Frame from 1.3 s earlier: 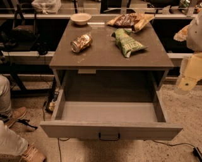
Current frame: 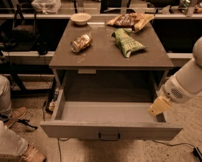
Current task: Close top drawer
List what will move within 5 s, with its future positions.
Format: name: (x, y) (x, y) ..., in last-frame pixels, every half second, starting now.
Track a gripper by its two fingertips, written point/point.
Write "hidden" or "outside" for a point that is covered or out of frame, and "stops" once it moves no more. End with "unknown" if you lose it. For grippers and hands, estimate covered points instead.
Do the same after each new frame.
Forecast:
gray drawer with black handle: (110, 104) (110, 104) (110, 104) (110, 103) (110, 100) (110, 97) (109, 92) (109, 82) (108, 77) stops
robot gripper with yellow fingers: (152, 115)/(149, 111) (154, 124)/(150, 119) (154, 134)/(150, 129) (152, 140)/(149, 135) (151, 138)/(148, 133) (148, 134)/(145, 129) (142, 125)/(140, 120) (135, 115)/(133, 110) (131, 108)/(129, 103) (130, 101)/(128, 96) (134, 97)/(133, 92)

